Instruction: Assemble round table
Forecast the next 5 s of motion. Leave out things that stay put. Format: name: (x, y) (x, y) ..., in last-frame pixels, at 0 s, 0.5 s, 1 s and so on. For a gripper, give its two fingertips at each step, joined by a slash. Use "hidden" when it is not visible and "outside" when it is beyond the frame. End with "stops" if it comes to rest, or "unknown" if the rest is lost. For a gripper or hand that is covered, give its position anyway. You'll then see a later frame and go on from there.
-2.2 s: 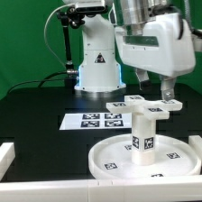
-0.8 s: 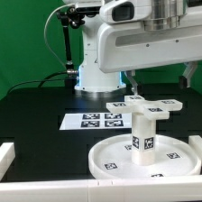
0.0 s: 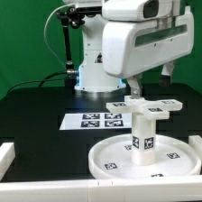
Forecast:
gripper: (141, 97)/(163, 86) (134, 107)/(154, 95) (135, 112)/(155, 100) (133, 112)/(154, 100) (132, 111)/(151, 99) (131, 111)/(153, 99) (128, 112)/(151, 101) (129, 111)/(154, 100) (131, 111)/(157, 101) (131, 112)/(152, 103) (131, 112)/(148, 104)

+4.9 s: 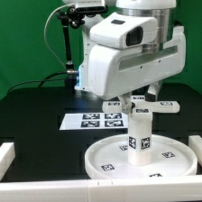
white cross-shaped table base: (141, 108) (144, 108) (149, 103) (150, 103) (149, 104) (146, 107) (145, 108) stops
white cylindrical table leg: (140, 139) (141, 139) (145, 133) (145, 133) (145, 135) (144, 137) (144, 138) stops
white round tabletop: (141, 160) (142, 159) (144, 155) (144, 155) (144, 156) (145, 159) stops
gripper: (132, 112)/(148, 104) (130, 109)/(155, 106) (139, 101)/(163, 105) (143, 100)/(162, 106) (148, 101)/(152, 109) (149, 105)/(144, 111) (151, 105)/(140, 111) (153, 106)/(138, 113) (153, 94)/(140, 101) (139, 98)/(158, 104) (133, 101)/(162, 104)

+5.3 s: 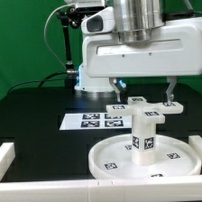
white cylindrical table leg: (144, 139) (144, 139) (144, 139) (144, 139) (144, 139) (144, 139) (144, 139) (142, 139) (140, 140) (142, 140) (144, 139)
white round tabletop: (145, 160) (145, 160) (145, 160) (145, 160) (145, 160) (145, 160) (145, 160) (143, 160) (141, 160) (143, 160) (145, 159)
gripper: (128, 101)/(164, 102) (127, 103)/(165, 99) (131, 104)/(162, 97) (133, 108)/(158, 99) (128, 111)/(153, 102) (126, 113)/(152, 104) (126, 113)/(154, 105) (124, 115)/(153, 107) (129, 113)/(149, 108) (129, 111)/(154, 110) (135, 107)/(159, 111)

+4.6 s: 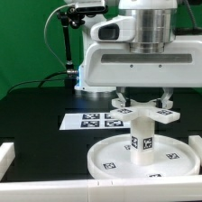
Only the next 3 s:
gripper: (131, 110)/(156, 110) (136, 107)/(158, 112) (141, 107)/(152, 114) (144, 107)/(149, 114) (150, 107)/(142, 114) (151, 108)/(140, 114) (151, 95)/(140, 103)

